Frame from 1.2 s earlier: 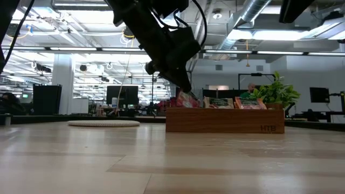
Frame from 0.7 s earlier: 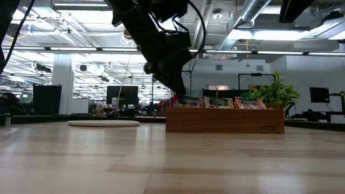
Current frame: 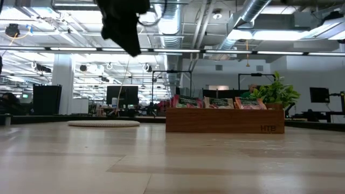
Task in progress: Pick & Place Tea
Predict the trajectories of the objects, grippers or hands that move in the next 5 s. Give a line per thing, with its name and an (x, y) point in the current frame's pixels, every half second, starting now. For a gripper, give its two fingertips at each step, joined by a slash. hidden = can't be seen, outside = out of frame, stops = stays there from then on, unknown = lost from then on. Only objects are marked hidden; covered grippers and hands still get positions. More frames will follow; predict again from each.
robot's left gripper: (138, 59)/(142, 57) (114, 12)/(116, 5) (81, 27)/(83, 19) (81, 12)/(80, 2) (82, 2)/outside outside (85, 6)/outside (90, 20)/(82, 9) (97, 32)/(93, 24) (96, 45)/(93, 37) (93, 62)/(90, 55)
robot's right gripper: (288, 7)/(283, 9) (275, 11)/(274, 15) (286, 19)/(285, 27) (285, 20)/(285, 28) (279, 16)/(277, 26) (280, 19)/(278, 28) (283, 36)/(280, 45) (285, 30)/(281, 40) (282, 38)/(279, 46) stops

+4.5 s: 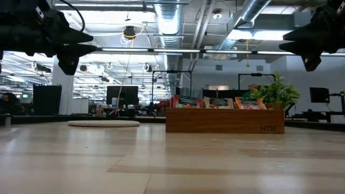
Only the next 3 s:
robot's left gripper: (96, 45)/(93, 37) (93, 62)/(90, 55) (91, 58)/(88, 50) (90, 48)/(86, 40) stops

